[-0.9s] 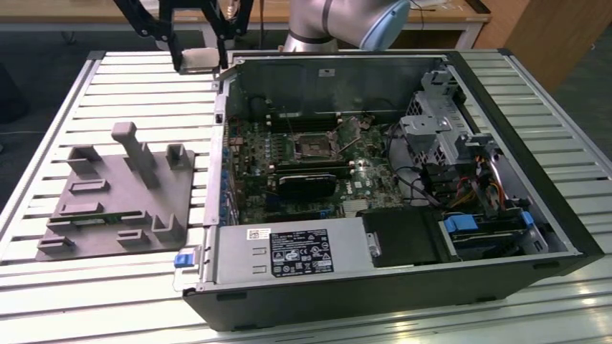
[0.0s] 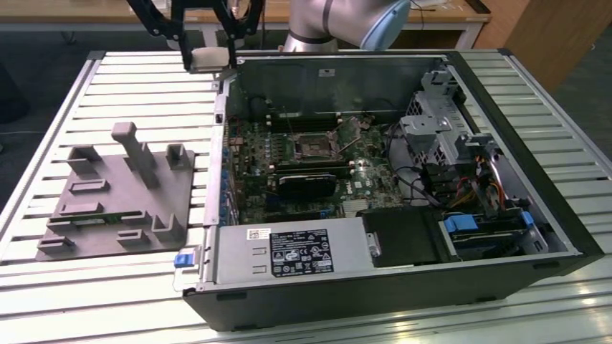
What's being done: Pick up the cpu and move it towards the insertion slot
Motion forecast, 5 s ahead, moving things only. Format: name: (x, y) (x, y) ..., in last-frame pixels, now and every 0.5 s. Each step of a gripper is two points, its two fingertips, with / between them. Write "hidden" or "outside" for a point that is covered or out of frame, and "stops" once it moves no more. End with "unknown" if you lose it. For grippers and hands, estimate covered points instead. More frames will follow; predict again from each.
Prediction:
silver square CPU: (210, 59) (214, 59) (219, 57) (225, 55) (232, 55) (239, 54) (246, 53) (254, 53) (261, 51) (268, 50) (277, 47)
gripper: (232, 67)/(193, 68) (236, 66)/(198, 67) (241, 64)/(203, 65) (246, 63)/(208, 64) (250, 63)/(213, 63) (256, 62)/(219, 63) (266, 61)/(230, 62) (273, 60)/(238, 61) (279, 60)/(244, 60) (287, 58)/(253, 58) (296, 55)/(262, 55)

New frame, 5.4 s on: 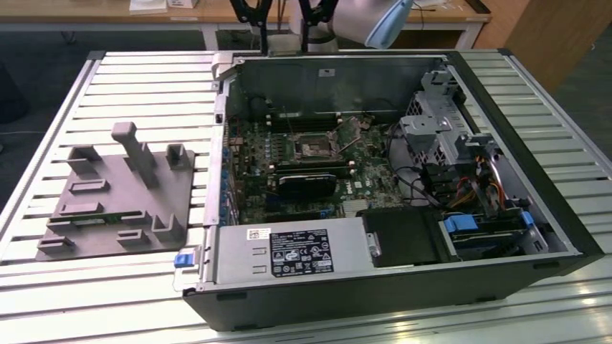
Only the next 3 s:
silver square CPU: (284, 45) (293, 42) (300, 40) (308, 38) (316, 37) (324, 35) (330, 34)
gripper: (303, 52)/(269, 52) (310, 49)/(278, 50) (318, 47)/(286, 47) (325, 45)/(293, 45) (331, 43)/(300, 44) (339, 42)/(308, 43) (346, 41)/(316, 42)

